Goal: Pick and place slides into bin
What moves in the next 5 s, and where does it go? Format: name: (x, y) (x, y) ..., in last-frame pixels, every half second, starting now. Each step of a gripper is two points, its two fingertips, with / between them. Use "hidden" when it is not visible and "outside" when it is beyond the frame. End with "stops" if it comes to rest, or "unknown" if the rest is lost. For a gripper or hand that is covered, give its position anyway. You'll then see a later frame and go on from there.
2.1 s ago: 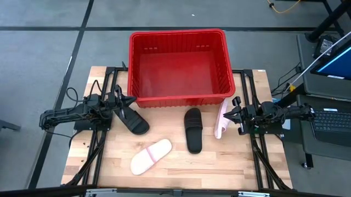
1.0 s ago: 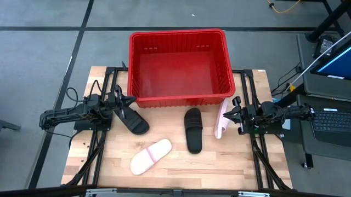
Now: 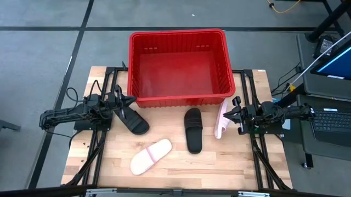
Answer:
robot's left gripper: (137, 98)/(137, 99) (137, 98)/(137, 99) (137, 98)/(137, 98) (136, 102)/(136, 102) (135, 97)/(135, 97) (146, 110)/(146, 110) (146, 119)/(146, 119) (145, 123)/(145, 123) (148, 129)/(148, 129) stops
robot's right gripper: (224, 116)/(223, 114) (224, 116)/(223, 114) (224, 116)/(223, 114) (223, 114)/(223, 114) (222, 110)/(222, 109) (220, 121)/(220, 121) (224, 131)/(224, 131) (225, 144)/(225, 144) (230, 153)/(230, 153) (228, 148)/(228, 148) (226, 145)/(228, 144)

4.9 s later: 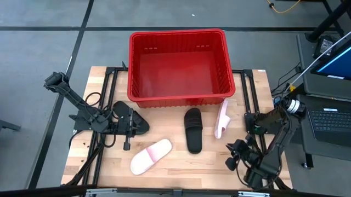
pink slide sandal: (222, 119) (222, 119) (222, 119) (222, 119) (222, 119) (222, 119) (222, 119) (221, 120) (220, 124) (217, 135) (213, 137)
robot's right gripper: (226, 146)/(228, 144) (224, 143)/(229, 139) (222, 145)/(229, 139) (222, 140)/(229, 135) (223, 135)/(230, 131) (222, 132)/(229, 128) (223, 128)/(230, 125) (226, 126)/(228, 126) (225, 132)/(226, 132) (225, 140)/(226, 140) (222, 142)/(223, 142)

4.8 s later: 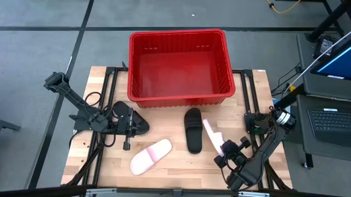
pink slide sandal: (214, 138) (210, 136) (200, 129) (190, 122) (191, 94) (196, 64) (206, 54) (208, 56) (209, 59) (210, 59) (208, 62)
robot's left gripper: (149, 130)/(149, 130) (149, 130)/(149, 130) (149, 130)/(149, 130) (149, 129)/(149, 129) (148, 125)/(148, 125) (144, 108)/(144, 108) (146, 97)/(146, 97) (150, 92)/(150, 92) (148, 87)/(148, 87) (148, 86)/(148, 86) (147, 81)/(147, 81)
robot's right gripper: (224, 143)/(225, 142) (220, 140)/(220, 140) (211, 132)/(211, 131) (202, 127)/(202, 127) (197, 100)/(197, 100) (207, 71)/(207, 71) (215, 58)/(215, 58) (216, 58)/(216, 57) (215, 61)/(215, 61) (215, 62)/(215, 62) (212, 65)/(212, 64)

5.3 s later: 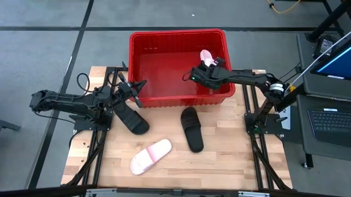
robot's right gripper: (213, 66)/(213, 66) (212, 65)/(213, 65) (213, 65)/(213, 65) (210, 69)/(210, 69) (209, 71)/(210, 70) (208, 73)/(209, 72) (207, 75)/(209, 71) (206, 73)/(208, 68) (207, 73)/(210, 68) (206, 76)/(209, 71) (206, 73)/(209, 68)

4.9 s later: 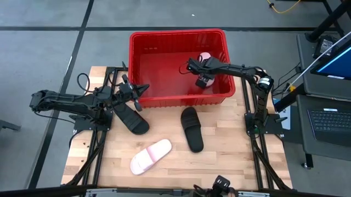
robot's left gripper: (149, 85)/(150, 85) (149, 85)/(149, 85) (146, 90)/(146, 90) (141, 95)/(141, 95) (141, 103)/(141, 103) (150, 117)/(150, 117) (153, 133)/(153, 133) (151, 147)/(151, 147) (152, 153)/(152, 153) (153, 153)/(152, 153) (153, 147)/(152, 152)
robot's right gripper: (206, 75)/(209, 70) (204, 65)/(207, 61) (198, 63)/(198, 63) (184, 73)/(184, 73) (183, 92)/(183, 92) (193, 111)/(193, 111) (197, 111)/(197, 111) (197, 113)/(197, 113) (197, 114)/(197, 114) (197, 116)/(197, 116) (197, 118)/(197, 118)

